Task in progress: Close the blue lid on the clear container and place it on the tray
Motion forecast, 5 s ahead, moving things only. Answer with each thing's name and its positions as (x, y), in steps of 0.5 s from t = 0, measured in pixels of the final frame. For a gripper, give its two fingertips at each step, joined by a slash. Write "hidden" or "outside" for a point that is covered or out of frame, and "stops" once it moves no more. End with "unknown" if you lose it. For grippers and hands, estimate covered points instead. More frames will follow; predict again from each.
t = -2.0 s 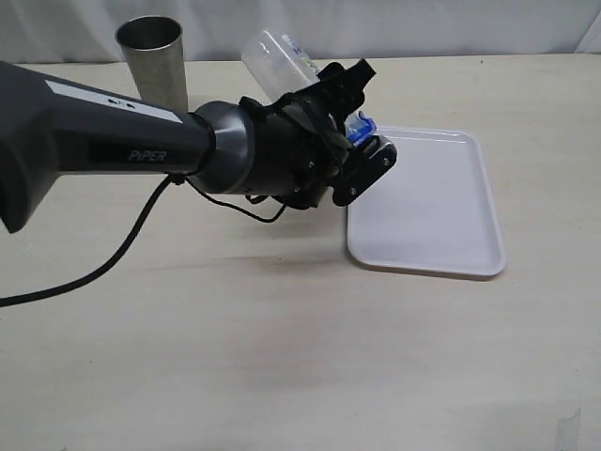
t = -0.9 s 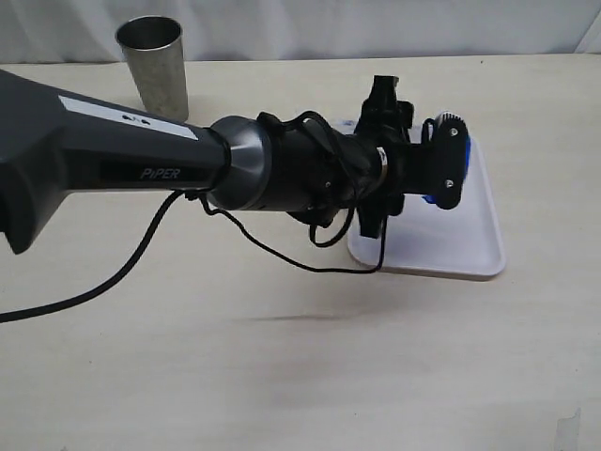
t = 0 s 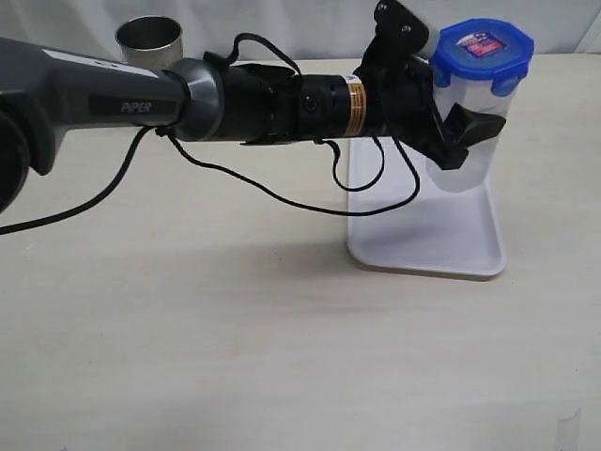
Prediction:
clear container with blue lid: (472, 103) (442, 132) (440, 148) (437, 146) (435, 146) (434, 145) (426, 139) stops
robot's left gripper: (464, 90)/(502, 127) (431, 114)/(464, 154) (433, 132)/(466, 171) (426, 129)/(464, 172) (421, 128)/(463, 175) (405, 133)/(444, 181) (383, 131)/(420, 184) (341, 118)/(381, 169) (283, 99)/(302, 123) (323, 93)/(323, 93) (284, 42)/(284, 42)

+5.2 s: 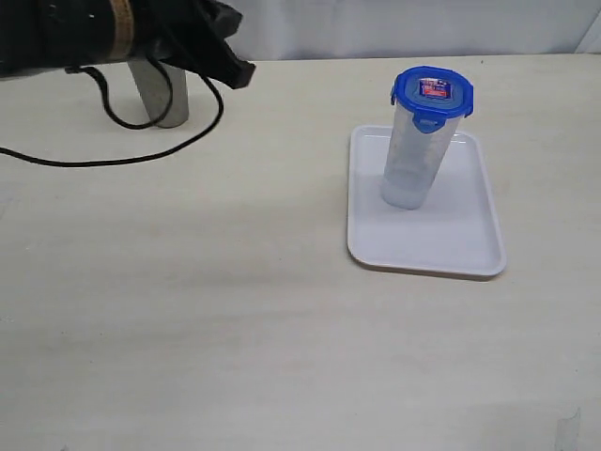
robot's left gripper: (235, 20)/(235, 20) outside (5, 82)/(5, 82) (26, 157)/(26, 157) (26, 160)/(26, 160) (26, 160)/(26, 160) (22, 158)/(22, 158) outside outside outside outside

